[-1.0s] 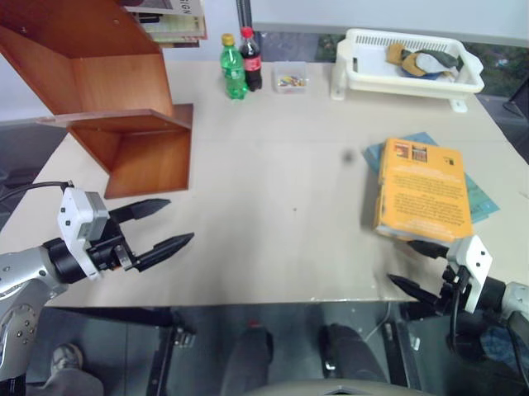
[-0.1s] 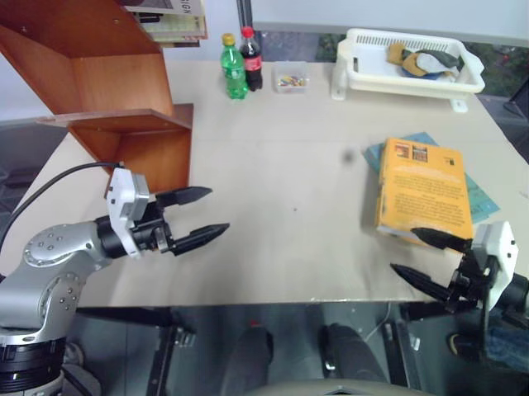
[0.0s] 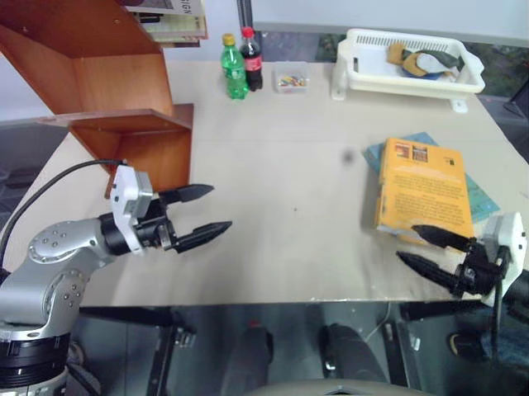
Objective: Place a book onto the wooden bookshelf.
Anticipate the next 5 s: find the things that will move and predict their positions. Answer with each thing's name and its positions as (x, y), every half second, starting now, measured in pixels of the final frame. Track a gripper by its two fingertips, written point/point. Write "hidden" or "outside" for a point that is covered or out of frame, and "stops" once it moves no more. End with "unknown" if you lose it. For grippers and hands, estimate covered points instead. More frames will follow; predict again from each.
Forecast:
yellow paperback book: (423, 191) (420, 193) (417, 195) (412, 198) (407, 200) (391, 208) (374, 215) (365, 220) (369, 222) (374, 223) (374, 224)
teal book: (429, 184) (427, 183) (426, 182) (422, 182) (417, 184) (401, 189) (385, 195) (376, 200) (381, 202) (386, 202) (387, 202)
left gripper: (214, 187)/(232, 222) (236, 183)/(255, 218) (257, 178)/(278, 213) (274, 176)/(296, 210) (279, 186)/(299, 221) (273, 189)/(295, 219) (268, 193)/(291, 216) (270, 195)/(291, 206) (292, 204)/(303, 201) (309, 217)/(321, 207) (332, 224)/(345, 213)
right gripper: (412, 227)/(396, 252) (421, 206)/(411, 227) (431, 184)/(426, 202) (436, 169)/(436, 184) (433, 171)/(432, 185) (418, 175)/(417, 189) (402, 180)/(402, 194) (409, 183)/(402, 200) (451, 186)/(424, 208) (442, 219)/(412, 260) (453, 236)/(419, 283)

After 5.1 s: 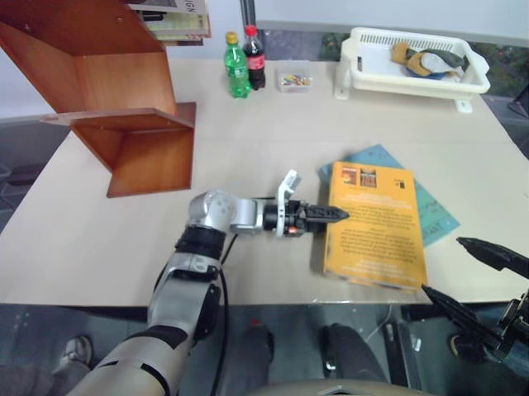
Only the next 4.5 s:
yellow paperback book: (374, 224) (375, 224) (376, 223) (356, 195) (302, 125) (241, 53) (112, 40) (72, 108) (68, 108) (76, 105)
teal book: (387, 202) (387, 202) (387, 202) (388, 203) (389, 203) (387, 202) (385, 201) (373, 197) (369, 196) (375, 198)
left gripper: (336, 225)/(350, 215) (343, 223)/(352, 215) (344, 221)/(351, 214) (325, 201)/(331, 195) (276, 135)/(280, 140) (225, 43)/(226, 71) (104, 20)/(107, 48) (73, 97)/(74, 120) (63, 87)/(74, 154) (125, 117)/(150, 158)
right gripper: (456, 238)/(422, 285) (462, 243)/(424, 289) (466, 244)/(426, 290) (455, 235)/(417, 282) (421, 209)/(392, 256) (376, 182)/(363, 229) (355, 169)/(343, 214) (344, 125)/(326, 172) (345, 124)/(328, 171) (348, 150)/(332, 191)

